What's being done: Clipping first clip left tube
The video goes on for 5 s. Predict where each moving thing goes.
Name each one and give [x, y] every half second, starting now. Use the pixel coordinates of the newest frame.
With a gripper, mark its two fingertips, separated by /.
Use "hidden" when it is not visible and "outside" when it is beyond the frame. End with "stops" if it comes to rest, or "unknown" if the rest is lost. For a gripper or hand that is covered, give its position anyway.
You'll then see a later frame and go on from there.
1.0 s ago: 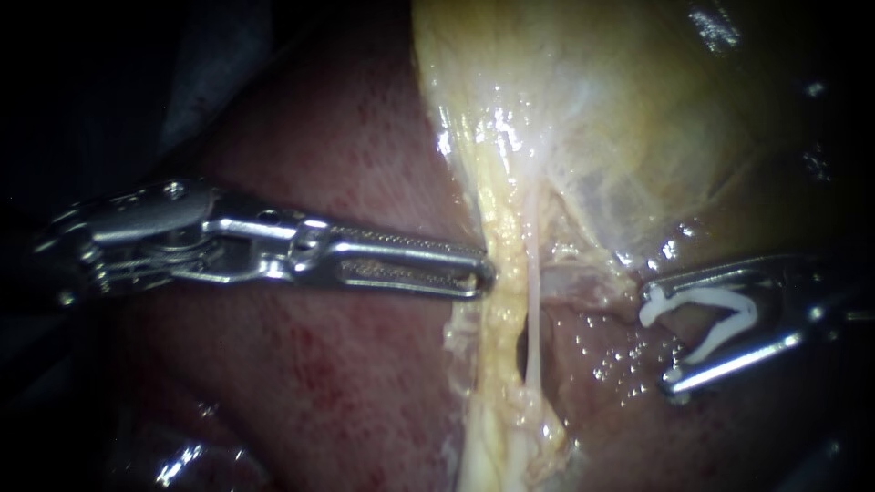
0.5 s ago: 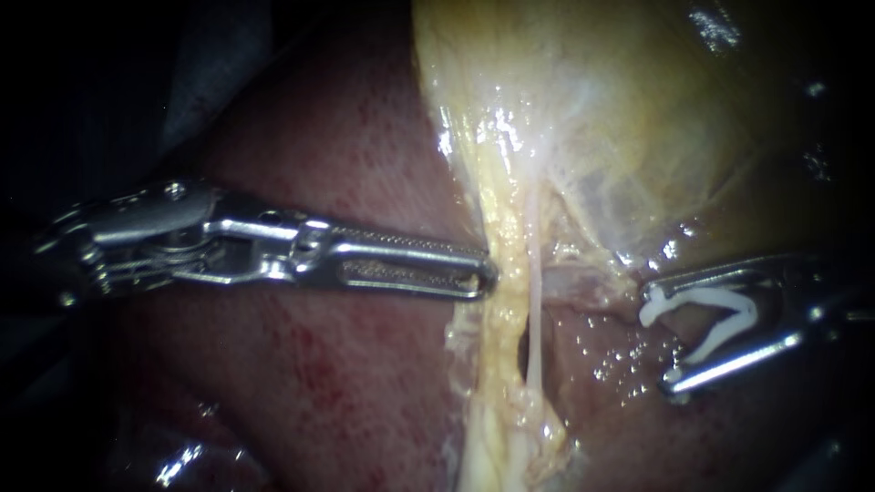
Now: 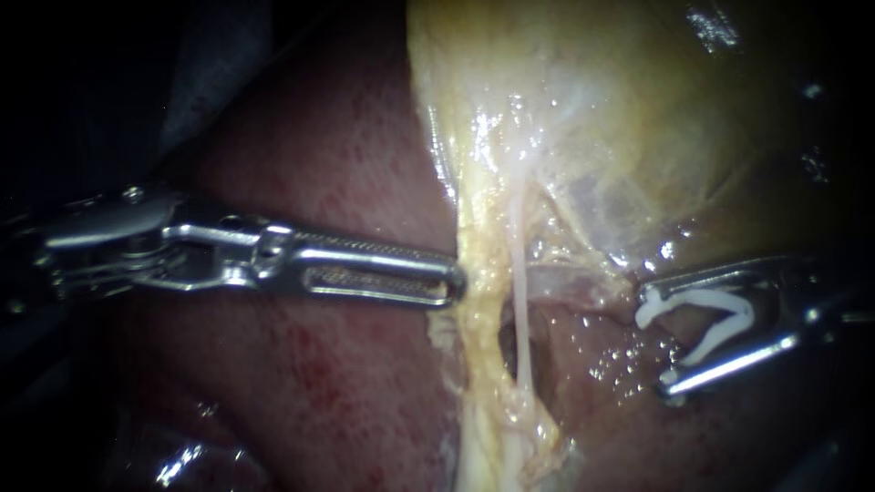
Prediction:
white surgical clip: [696, 327] [667, 336] [615, 339] [567, 347] [533, 361] [517, 362] [495, 370] [472, 386] [464, 407] [462, 419] [460, 418]
thick yellowish duct: [483, 331] [454, 331] [443, 331] [444, 331] [446, 332] [447, 332] [450, 332] stops
left gripper: [461, 273]/[458, 294] [424, 285]/[421, 306] [409, 290]/[406, 310] [411, 291]/[409, 311] [415, 292]/[413, 312] [418, 295]/[415, 315] [424, 293]/[421, 314] [432, 287]/[429, 309] [437, 283]/[434, 304] stops
right gripper: [640, 294]/[662, 394] [610, 304]/[627, 404] [560, 306]/[567, 407] [516, 314]/[515, 412] [485, 329]/[481, 423] [472, 332]/[470, 419] [454, 341]/[451, 426] [429, 359]/[427, 443] [422, 384]/[422, 460] [421, 399]/[421, 469] [419, 404]/[419, 460]

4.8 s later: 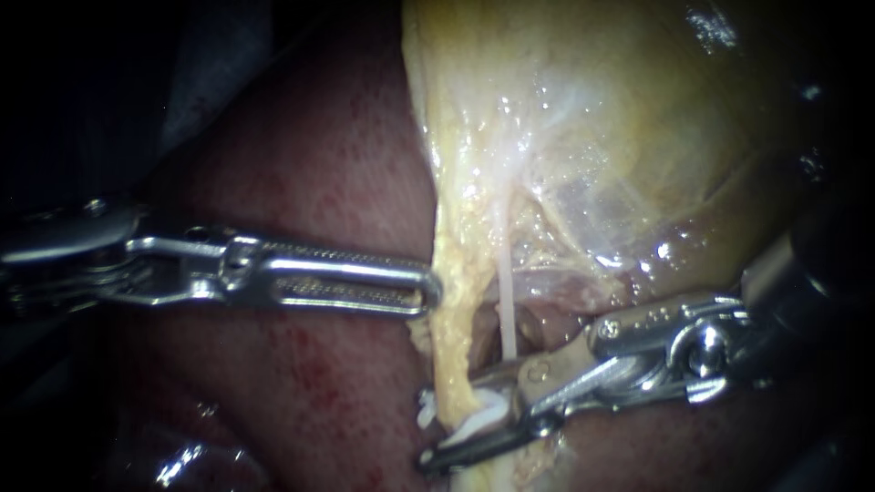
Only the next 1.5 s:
right gripper: [421, 398]/[421, 466] [416, 414]/[417, 451] [416, 413]/[418, 444] [416, 413]/[418, 439]

